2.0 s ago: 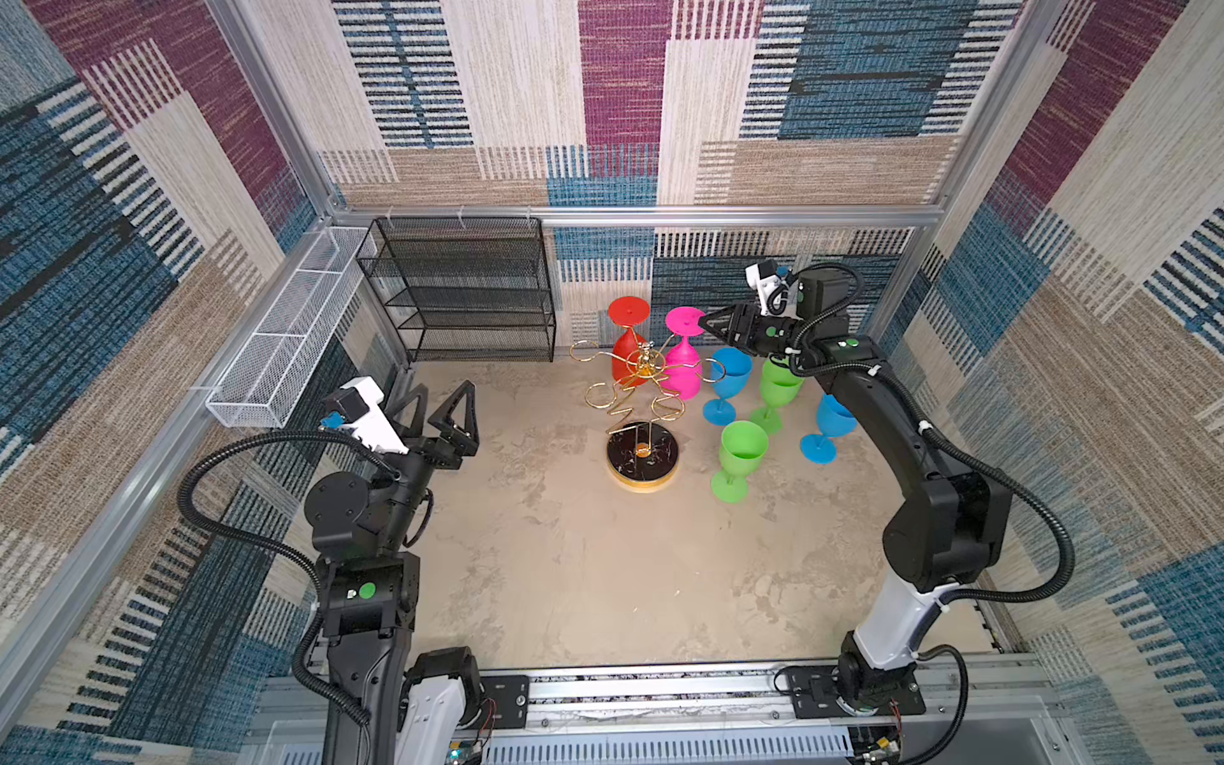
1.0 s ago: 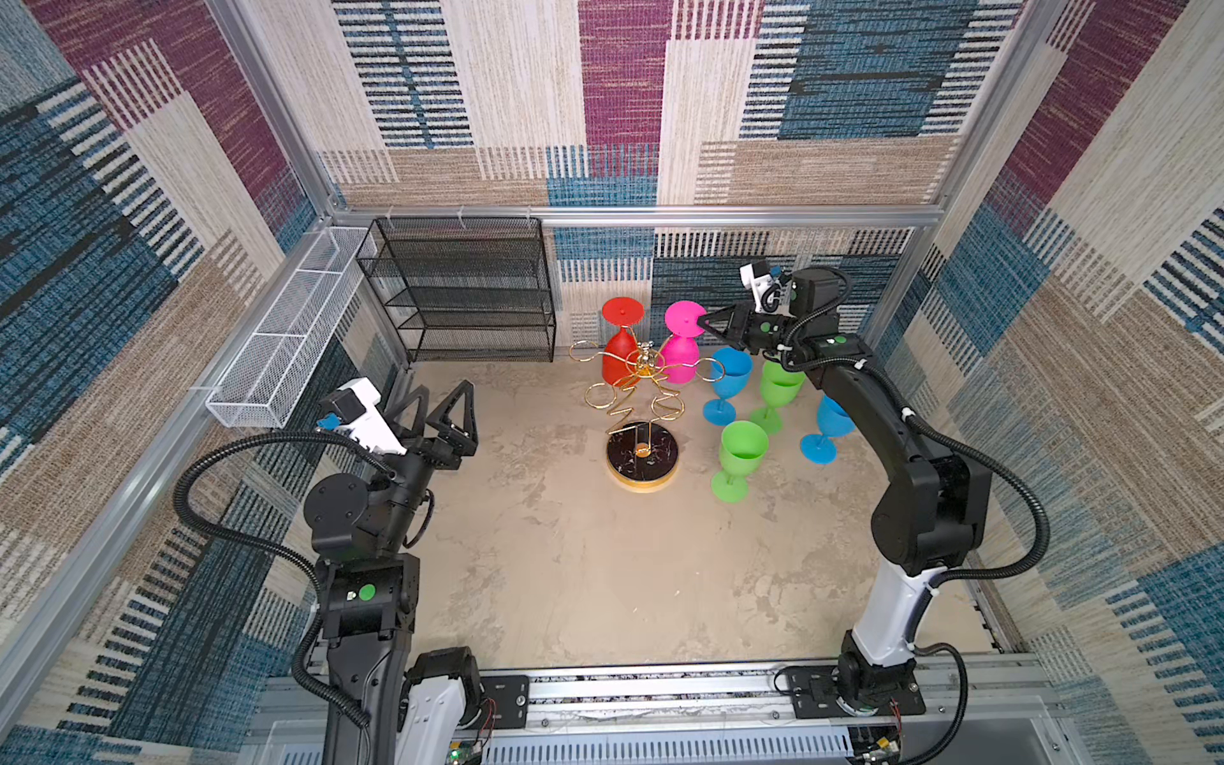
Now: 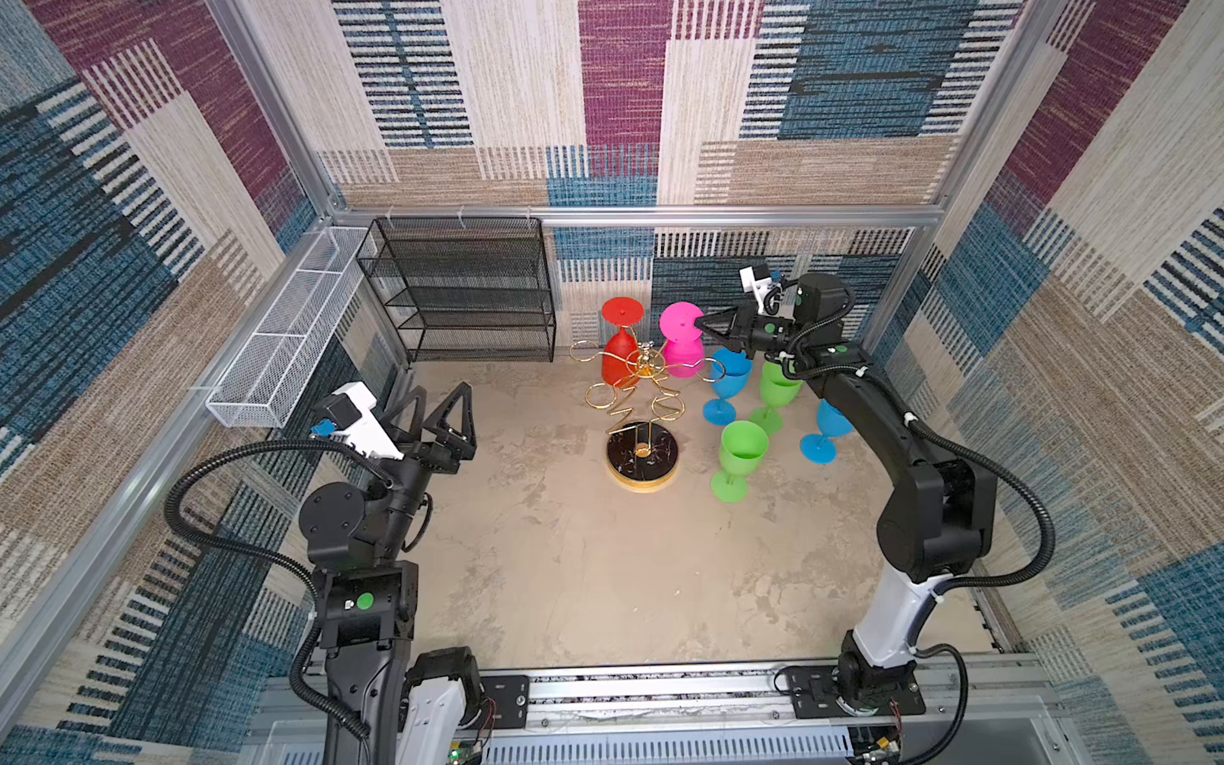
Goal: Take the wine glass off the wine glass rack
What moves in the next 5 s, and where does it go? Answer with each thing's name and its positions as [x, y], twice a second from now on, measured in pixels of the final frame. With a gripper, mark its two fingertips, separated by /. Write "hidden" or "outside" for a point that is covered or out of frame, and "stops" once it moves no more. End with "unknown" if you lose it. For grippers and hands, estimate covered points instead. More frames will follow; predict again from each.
pink wine glass: [681, 339] [683, 340] [679, 344] [677, 354] [685, 352] [692, 356] [715, 321] [738, 287] [733, 275] [685, 299] [646, 317]
robot's left gripper: [423, 389]/[466, 385] [423, 389]/[465, 384] [423, 389]/[464, 384] [423, 390]/[464, 385] [424, 392]/[465, 387] [424, 391]/[465, 386] [427, 386]/[462, 381] [479, 352]/[496, 353] [571, 337]/[580, 340] [624, 326]/[629, 331] [639, 324]/[643, 329]
robot's right gripper: [696, 321]/[697, 322] [698, 323]/[699, 324] [695, 326]/[695, 327] [694, 336]/[695, 337] [700, 335]/[700, 336] [708, 339]/[709, 341] [732, 330]/[733, 331] [761, 291]/[762, 291] [744, 270]/[745, 269] [690, 308]/[691, 307] [668, 329]/[668, 328]

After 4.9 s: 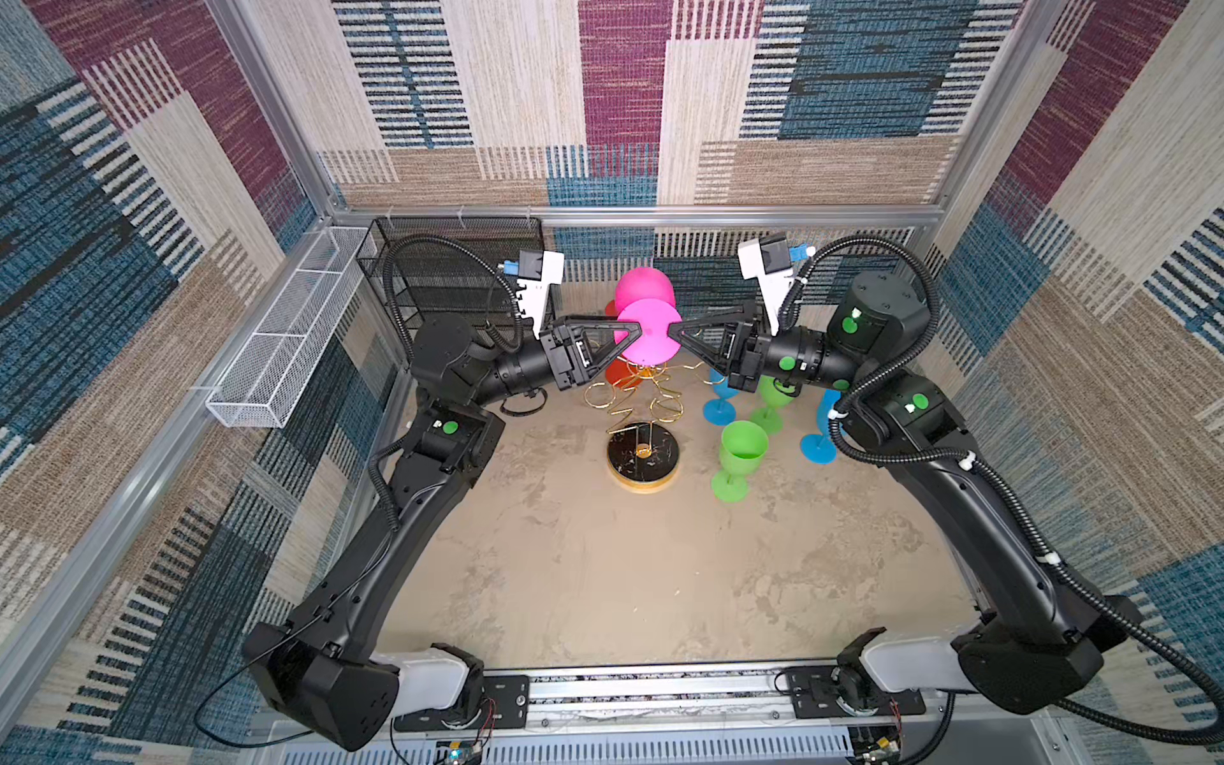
robot's left gripper: [635, 324]/[639, 329] [643, 325]/[643, 325] [629, 301]/[629, 301] stops
robot's right gripper: [670, 328]/[671, 326] [663, 323]/[664, 322] [706, 341]/[732, 307] [679, 348]/[724, 301] [639, 355]/[679, 307] [620, 348]/[660, 305] [616, 342]/[654, 303] [619, 339]/[647, 310] [630, 357]/[658, 328] [619, 345]/[659, 306] [622, 345]/[653, 314]

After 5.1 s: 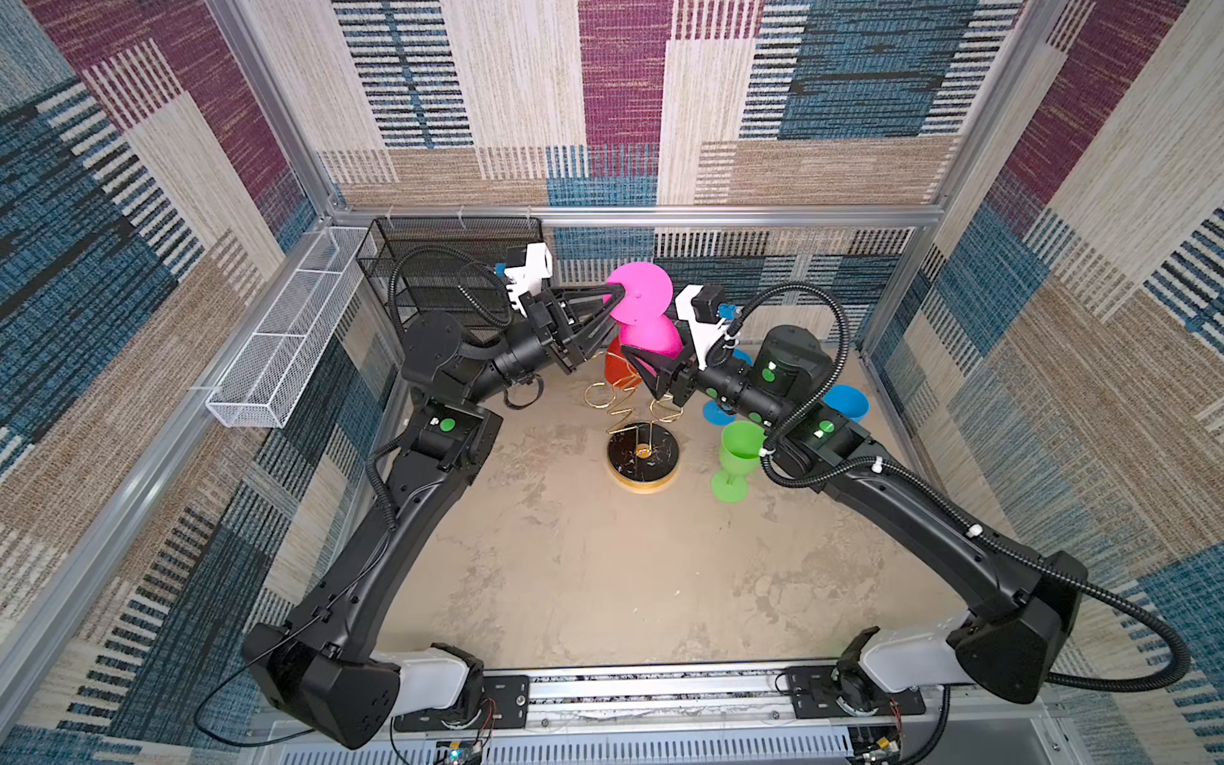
pink wine glass: [645, 314] [666, 327] [666, 356] [651, 382] [642, 396] [642, 390] [626, 371] [614, 363] [615, 369] [620, 375] [646, 390]
robot's left gripper: [625, 300]/[622, 289] [585, 298]/[586, 293] [570, 309]/[593, 334] [598, 324]/[616, 357] [608, 338]/[617, 359] [605, 341]/[606, 344] [549, 317]/[551, 319] [545, 336]/[547, 337] [546, 343]/[548, 343] [528, 350]/[552, 359] [477, 374]/[526, 381]
robot's right gripper: [624, 347]/[655, 315] [643, 352]/[675, 324] [646, 384]/[675, 358] [627, 410]/[652, 385] [618, 424]/[642, 399] [619, 424]/[649, 392] [679, 391]/[709, 360] [676, 382]/[699, 369] [644, 363]/[653, 358] [640, 371]/[641, 371] [673, 385]/[675, 384]

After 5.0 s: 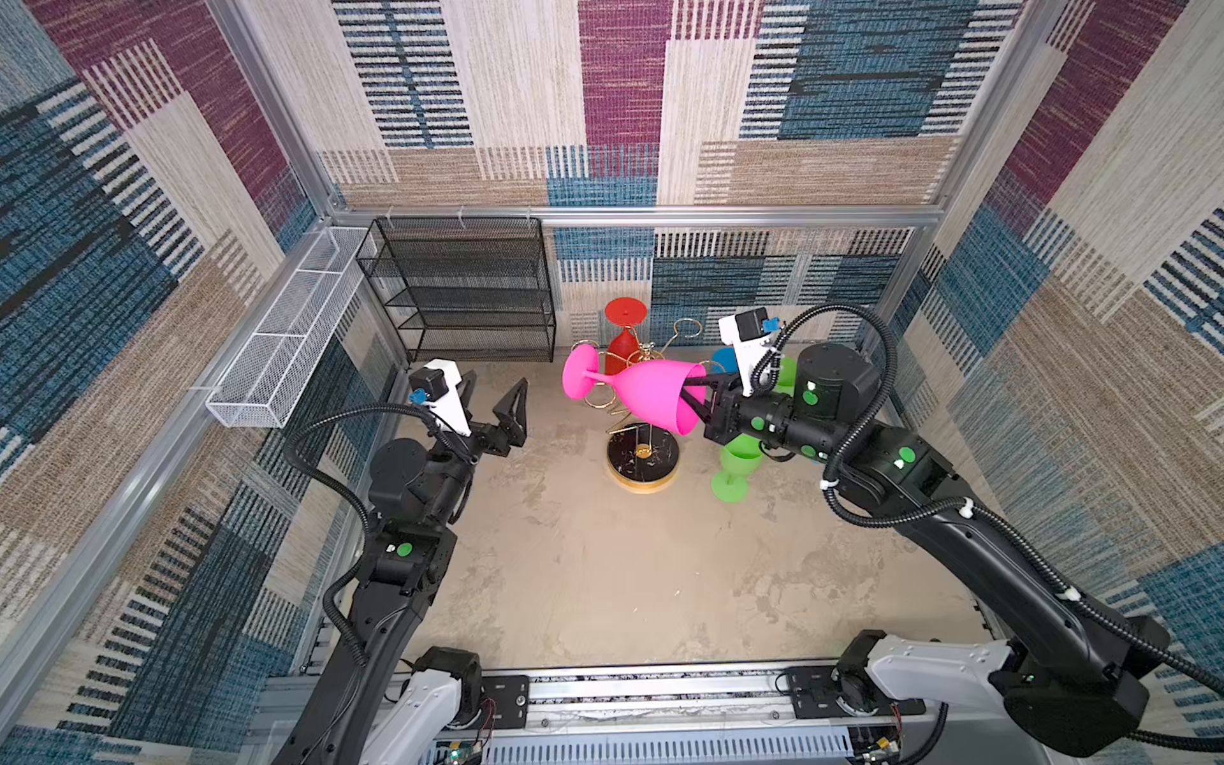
pink wine glass: [646, 390] [648, 488] [677, 518] [690, 533] stops
robot's left gripper: [477, 374]/[526, 381] [441, 389]/[488, 382] [440, 389]/[486, 382] [443, 388]/[488, 382] [446, 391]/[491, 385] [446, 391]/[490, 384] [452, 391]/[493, 386] [457, 394]/[496, 391] [459, 399]/[497, 395] [462, 399]/[500, 396] [488, 339]/[520, 332]
robot's right gripper: [673, 385]/[675, 384] [674, 476]/[676, 475] [703, 508]/[705, 507] [716, 522]/[719, 521] [701, 507]/[723, 499] [719, 382]/[749, 380] [702, 289]/[722, 289] [668, 291]/[681, 290] [652, 301]/[662, 301] [637, 304]/[645, 303] [649, 286]/[661, 283]

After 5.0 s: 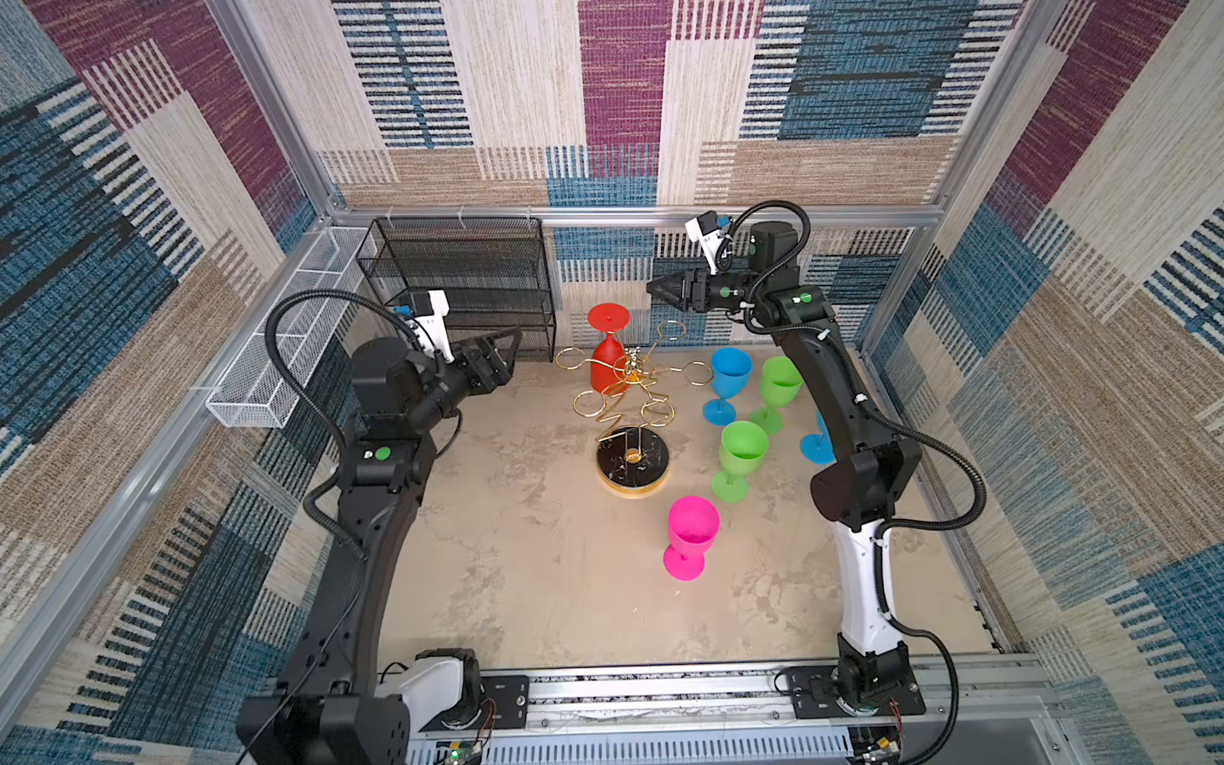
robot's left gripper: [488, 339]/[520, 332] [546, 332]/[562, 319] [579, 328]/[593, 315] [590, 328]/[601, 318] [595, 324]/[600, 319] [593, 326]/[603, 317] [598, 324]/[610, 314] [600, 326]/[608, 319] [599, 325]/[604, 321] [596, 323]/[596, 322] [589, 326]/[605, 312]
robot's right gripper: [649, 286]/[661, 283] [687, 283]/[714, 274] [741, 321]/[788, 307] [751, 359]/[797, 349] [750, 367]/[795, 359] stops

